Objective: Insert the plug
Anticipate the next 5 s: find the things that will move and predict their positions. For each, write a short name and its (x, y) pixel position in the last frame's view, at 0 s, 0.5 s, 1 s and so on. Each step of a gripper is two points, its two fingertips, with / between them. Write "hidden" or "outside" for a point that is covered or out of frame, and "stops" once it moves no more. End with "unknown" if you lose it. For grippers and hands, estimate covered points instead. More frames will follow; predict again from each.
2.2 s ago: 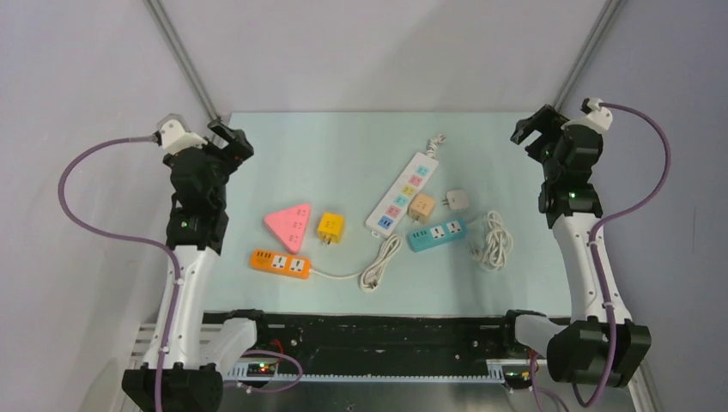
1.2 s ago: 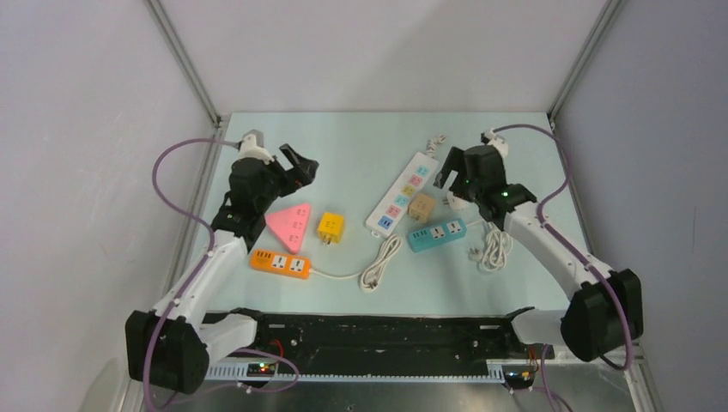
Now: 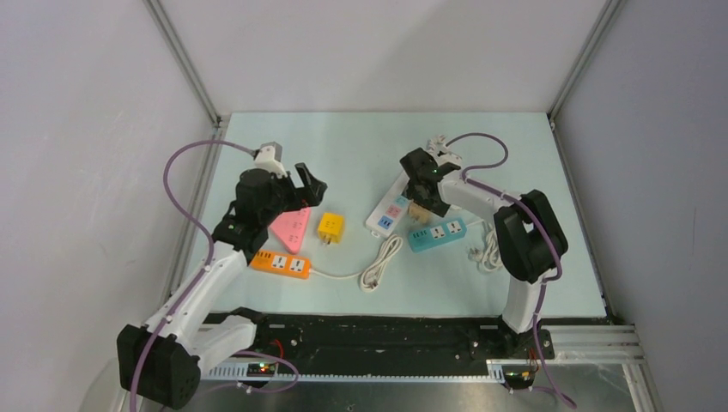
beige cube plug adapter: (421, 211) (407, 175) (393, 140) (379, 112) (366, 117) (367, 116) (368, 126) (366, 162) (365, 171) (364, 177) (365, 180)
robot's left gripper: (297, 189)/(325, 185) (295, 179)/(324, 175) (292, 152)/(318, 142) (327, 113)/(342, 112) (361, 123)/(369, 121) (361, 123)/(367, 121) (362, 131)/(366, 130) (357, 161)/(360, 172) (357, 171)/(359, 186) stops
robot's right gripper: (415, 197)/(438, 209) (415, 198)/(432, 208) (402, 135)/(419, 144) (379, 98)/(382, 102) (367, 105)/(364, 110) (369, 104)/(364, 108) (365, 111)/(362, 115) (372, 160)/(373, 143) (359, 187)/(360, 169) (361, 183)/(362, 168) (358, 180)/(359, 167)

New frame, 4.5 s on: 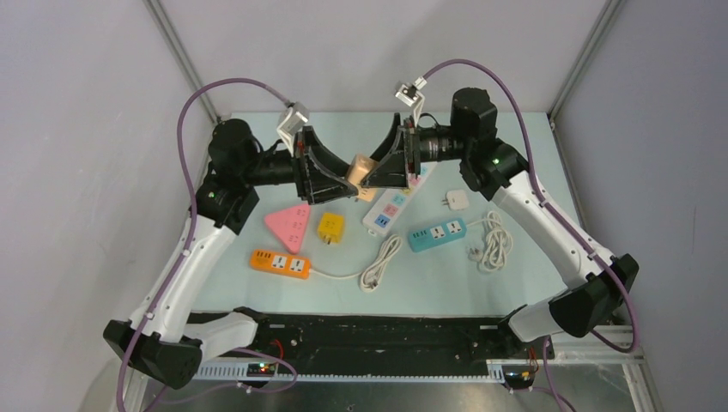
beige cube plug adapter: (364, 178) (365, 180) (364, 180) (364, 175) (376, 178) (382, 195) (387, 201) stops
robot's left gripper: (357, 174)/(359, 189) (357, 176)/(358, 191) (357, 176)/(358, 191) (355, 171)/(358, 192) (303, 143)/(327, 156) (283, 156)/(312, 158) (288, 167)/(315, 164) stops
robot's right gripper: (361, 183)/(362, 168) (358, 181)/(359, 167) (356, 185)/(357, 172) (355, 181)/(357, 170) (374, 174)/(387, 161) (374, 203)/(387, 189) (376, 218)/(387, 204) (385, 207)/(395, 194) stops

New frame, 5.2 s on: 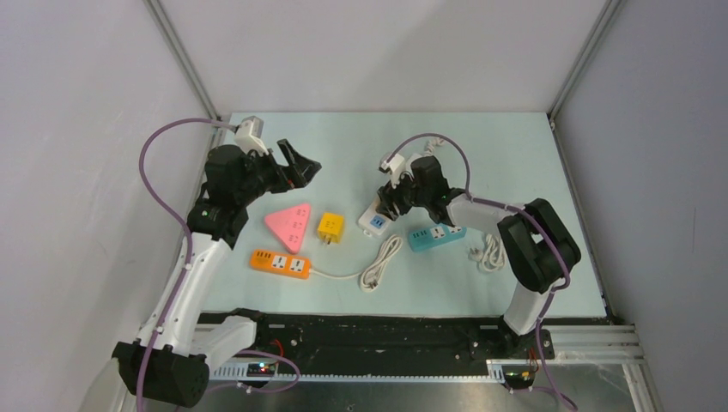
beige cube plug adapter: (386, 204) (381, 205) (382, 206) (382, 206) (381, 207) (378, 209) stops
robot's left gripper: (293, 169)/(319, 164) (293, 169)/(319, 165) (294, 171)/(320, 165) (297, 172)/(323, 166) (300, 173)/(324, 167) (301, 174)/(325, 167) (301, 174)/(325, 167) (302, 177)/(326, 170) (305, 178)/(329, 173) (299, 173)/(324, 171) (298, 173)/(323, 170)
robot's right gripper: (377, 210)/(388, 196) (372, 208)/(385, 196) (373, 211)/(388, 200) (373, 211)/(389, 201) (370, 211)/(387, 201) (369, 214)/(385, 204) (365, 213)/(381, 204) (362, 213)/(378, 204) (359, 213)/(385, 200) (407, 132)/(437, 134) (455, 152)/(476, 168)

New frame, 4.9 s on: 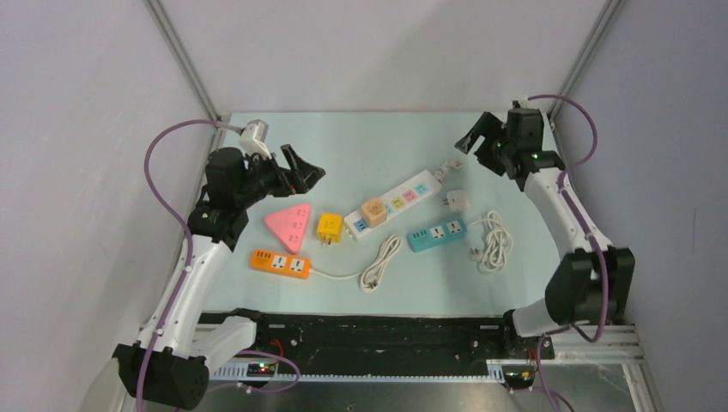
yellow cube plug adapter: (330, 228) (330, 228) (330, 228) (330, 229) (332, 220) (335, 204) (352, 166) (356, 159) (349, 162) (352, 165) (354, 169)
robot's left gripper: (298, 173)/(323, 170) (299, 173)/(324, 171) (302, 195)/(329, 194) (314, 226)/(340, 226) (322, 226)/(342, 227) (322, 215)/(341, 216) (339, 163)/(354, 168) (346, 151)/(356, 162) (337, 157)/(350, 173) (344, 156)/(356, 177) (345, 160)/(356, 181)
robot's right gripper: (457, 145)/(479, 161) (449, 181)/(470, 195) (432, 187)/(456, 194) (431, 177)/(454, 184) (430, 175)/(453, 183) (421, 169)/(444, 178) (379, 156)/(395, 156) (370, 156)/(376, 148) (376, 139)/(386, 139) (346, 154)/(366, 159) (344, 167)/(358, 171)

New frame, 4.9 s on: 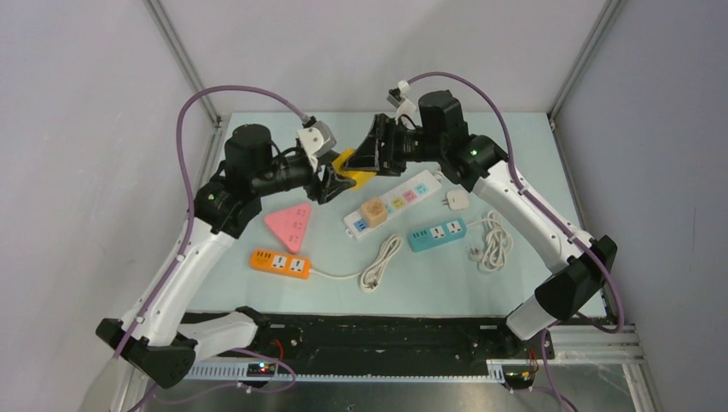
robot's left gripper: (345, 160)/(356, 181) (337, 139)/(361, 171) (336, 168)/(357, 203) (341, 176)/(359, 210) (337, 169)/(357, 202) (334, 169)/(355, 204) (344, 168)/(360, 202) (346, 170)/(358, 196) stops
robot's right gripper: (345, 167)/(358, 171) (350, 162)/(363, 176) (353, 165)/(363, 186) (350, 161)/(358, 184) (349, 158)/(357, 180) (353, 166)/(362, 188) (353, 167)/(362, 189) (353, 168)/(362, 190) (352, 166)/(360, 190) stops

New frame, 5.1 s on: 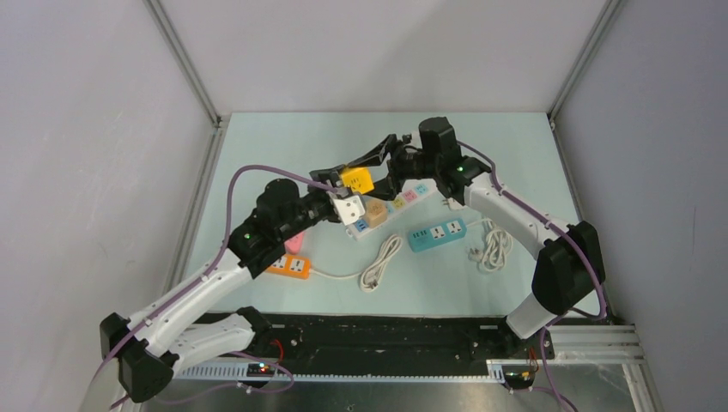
yellow cube plug adapter: (356, 180) (357, 181) (356, 182) (355, 182) (349, 170) (364, 177) (361, 182) (359, 182) (358, 175) (362, 175) (383, 159)
robot's left gripper: (347, 169)/(358, 193) (346, 168)/(358, 198) (346, 173)/(355, 196) (344, 176)/(356, 199) (339, 161)/(354, 181) (364, 176)/(365, 197) (361, 181)/(360, 206) (360, 180)/(359, 205) (360, 176)/(360, 200) (353, 161)/(360, 196) (294, 135)/(324, 151)
robot's right gripper: (348, 167)/(356, 190) (350, 168)/(357, 191) (351, 170)/(358, 193) (354, 160)/(366, 191) (388, 145)/(396, 154) (382, 170)/(381, 141) (373, 198)/(367, 162) (362, 197)/(359, 166) (357, 189)/(355, 167) (360, 187)/(359, 167) (383, 160)/(386, 151)

